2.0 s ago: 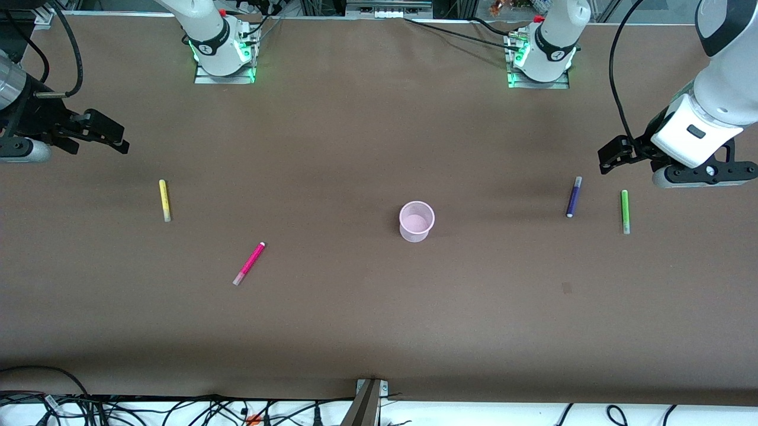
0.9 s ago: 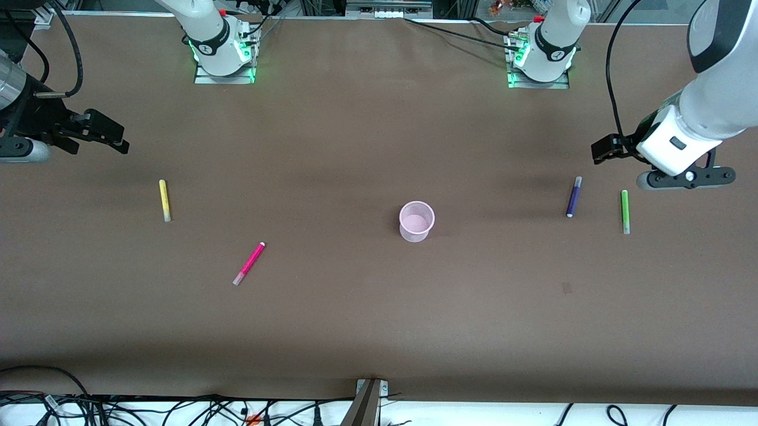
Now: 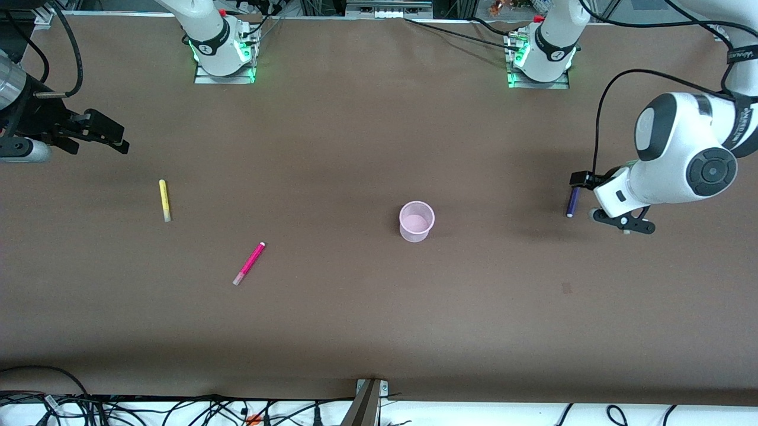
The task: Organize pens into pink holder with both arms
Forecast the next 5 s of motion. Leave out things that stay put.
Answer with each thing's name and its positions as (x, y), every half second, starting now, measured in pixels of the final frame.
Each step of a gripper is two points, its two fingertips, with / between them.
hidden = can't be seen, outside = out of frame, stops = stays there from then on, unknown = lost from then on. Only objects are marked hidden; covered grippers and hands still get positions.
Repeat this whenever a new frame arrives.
purple pen: (574, 196) (574, 196) hidden hidden hidden (578, 179) (580, 183) (508, 214) (464, 212) (419, 210) (414, 213)
robot's left gripper: (575, 183)/(610, 192) (572, 210)/(604, 223) (554, 202)/(583, 214) (555, 203)/(571, 209) (561, 207)/(567, 209) (568, 195)/(573, 197) (564, 197)/(569, 201) (498, 209)/(499, 216) (441, 209)/(440, 217) (405, 199)/(404, 207) (407, 201)/(406, 208)
robot's right gripper: (79, 150)/(125, 150) (79, 150)/(125, 150) (79, 150)/(125, 150) (79, 150)/(125, 150) (79, 150)/(125, 150) (83, 156)/(128, 155) (121, 184)/(164, 182) (142, 204)/(182, 204) (192, 230)/(223, 238) (232, 252)/(257, 263) (244, 248)/(265, 259)

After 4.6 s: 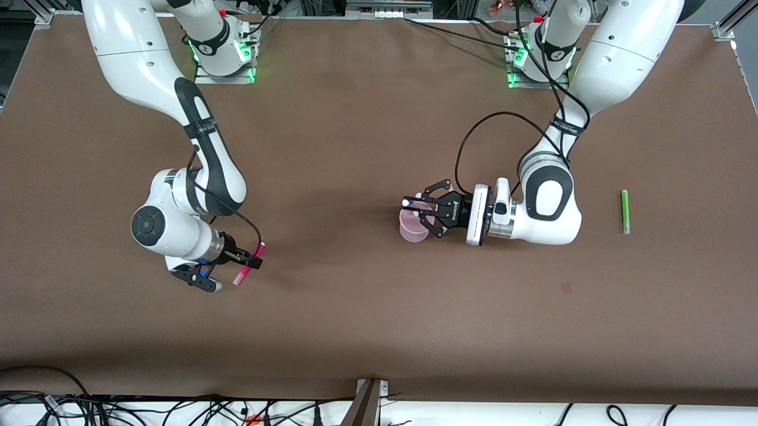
pink pen: (249, 264) (249, 264) (249, 264) (249, 264) (254, 263) (283, 245) (344, 227) (411, 216) (424, 216) stops
robot's left gripper: (405, 199)/(404, 207) (407, 201)/(406, 208) (410, 206)/(410, 214) (422, 200)/(419, 231) (469, 193)/(463, 230) (542, 172)/(533, 207) (581, 175)/(584, 206) (575, 172)/(593, 196) (544, 176)/(581, 187) (607, 203)/(653, 206) (622, 158)/(669, 155)
robot's right gripper: (233, 252)/(258, 263) (247, 247)/(267, 257) (251, 246)/(267, 254) (252, 248)/(264, 255) (257, 250)/(261, 253) (288, 230)/(292, 233) (351, 209)/(354, 214) (432, 199)/(433, 205) (436, 204)/(436, 210) (435, 205)/(436, 212) (431, 208)/(432, 214)

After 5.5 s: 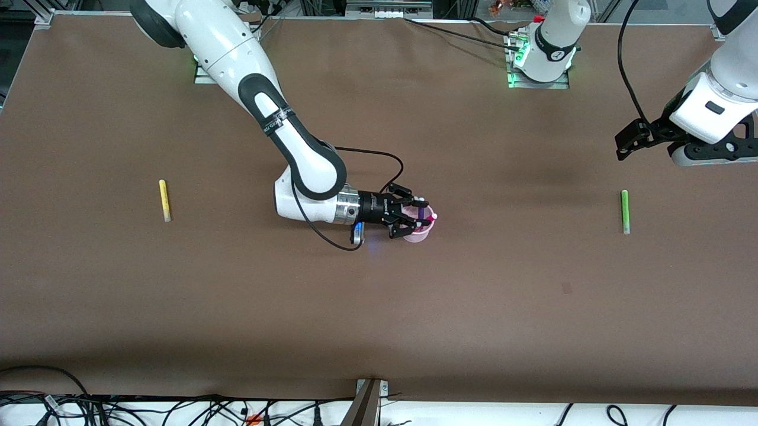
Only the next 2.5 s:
robot's right gripper: (428, 206)/(430, 221) (401, 218)/(408, 243) (341, 232)/(361, 250) (247, 222)/(276, 231) (155, 197)/(192, 196) (104, 155)/(147, 151)

